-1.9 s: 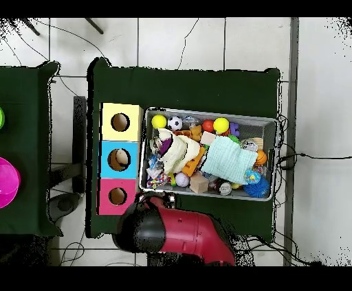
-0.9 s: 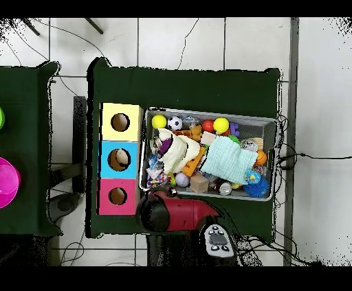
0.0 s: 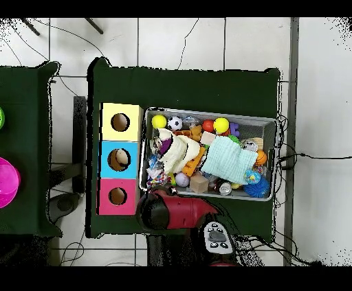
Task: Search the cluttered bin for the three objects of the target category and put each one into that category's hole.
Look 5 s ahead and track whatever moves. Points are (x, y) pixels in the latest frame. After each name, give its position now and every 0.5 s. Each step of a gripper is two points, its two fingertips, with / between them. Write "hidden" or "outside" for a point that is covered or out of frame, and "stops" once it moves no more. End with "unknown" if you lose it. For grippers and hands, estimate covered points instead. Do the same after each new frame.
gripper: (159, 187)/(169, 186) (160, 188)/(171, 187) (164, 185)/(176, 184) (161, 184)/(172, 183) (153, 184)/(164, 183) (150, 180)/(161, 178) (151, 174)/(162, 173) (157, 175)/(167, 174) (162, 180)/(172, 179) (162, 184)/(172, 184) (162, 182)/(171, 182)

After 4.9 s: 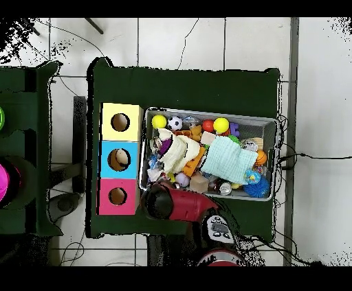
crumpled colorful dotted paper: (158, 178) (158, 178) (157, 177) (151, 178) (143, 177) (133, 167) (119, 150) (114, 127) (116, 111) (114, 113) (114, 113)
gripper: (162, 183)/(172, 182) (163, 181)/(163, 181) (160, 180)/(160, 180) (154, 176)/(154, 176) (142, 183)/(142, 183) (134, 172)/(134, 172) (119, 154)/(119, 154) (114, 128)/(114, 128) (118, 112)/(118, 112) (116, 116)/(116, 116) (116, 115)/(116, 115)

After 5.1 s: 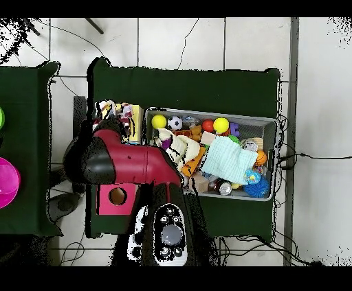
crumpled colorful dotted paper: (114, 113) (117, 107) (120, 105) (123, 106) (123, 115) (122, 118) (122, 120) (122, 118) (123, 115) stops
gripper: (116, 114)/(116, 114) (119, 106)/(119, 106) (129, 103)/(129, 103) (133, 114)/(133, 114) (126, 128)/(126, 128) (116, 131)/(116, 131) (114, 132)/(114, 132) (115, 131)/(115, 131) (120, 126)/(120, 126) (126, 121)/(126, 121) (126, 121)/(126, 121)

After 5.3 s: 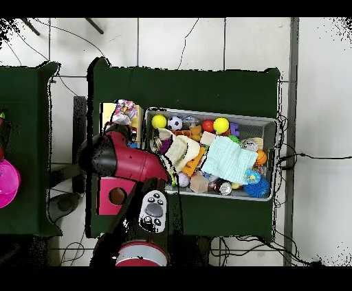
crumpled colorful dotted paper: (124, 113) (124, 113) (124, 112) (121, 111) (118, 109) (118, 109) (121, 116) (124, 127) (124, 131) (124, 129) (124, 126)
green plastic bowl: (0, 118) (0, 118) (0, 118) (0, 118) hidden hidden hidden hidden (0, 104) hidden hidden
gripper: (126, 121)/(126, 121) (126, 121)/(126, 121) (126, 121)/(126, 121) (125, 123)/(125, 123) (124, 122)/(124, 122) (124, 122)/(124, 122) (123, 128)/(123, 128) (120, 142)/(120, 142) (118, 144)/(118, 144) (117, 142)/(117, 142) (118, 137)/(118, 137)

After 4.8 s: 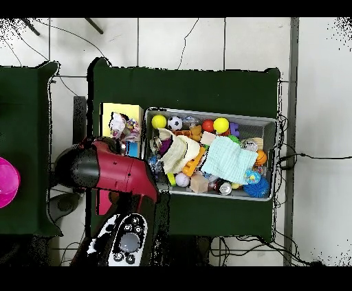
crumpled colorful dotted paper: (124, 127) (123, 125) (123, 123) (123, 118) (124, 119) (125, 120) (123, 120) (122, 120) (122, 120) (122, 120) hidden
gripper: (118, 138)/(118, 138) (118, 136)/(118, 136) (118, 133)/(118, 133) (117, 126)/(117, 126) (114, 124)/(119, 125) (109, 124)/(121, 126) (105, 129)/(117, 130) (96, 140)/(109, 141) (103, 133)/(103, 133) (106, 116)/(106, 116) (128, 100)/(128, 100)

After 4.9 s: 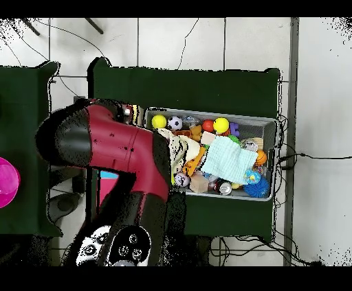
gripper: (122, 102)/(122, 102) (145, 97)/(145, 97) (142, 91)/(142, 91) (135, 95)/(135, 95) (135, 93)/(135, 93) (134, 96)/(134, 96) (131, 108)/(131, 108) (125, 113)/(125, 113) (125, 113)/(125, 113) (127, 116)/(127, 116) (127, 116)/(127, 116)

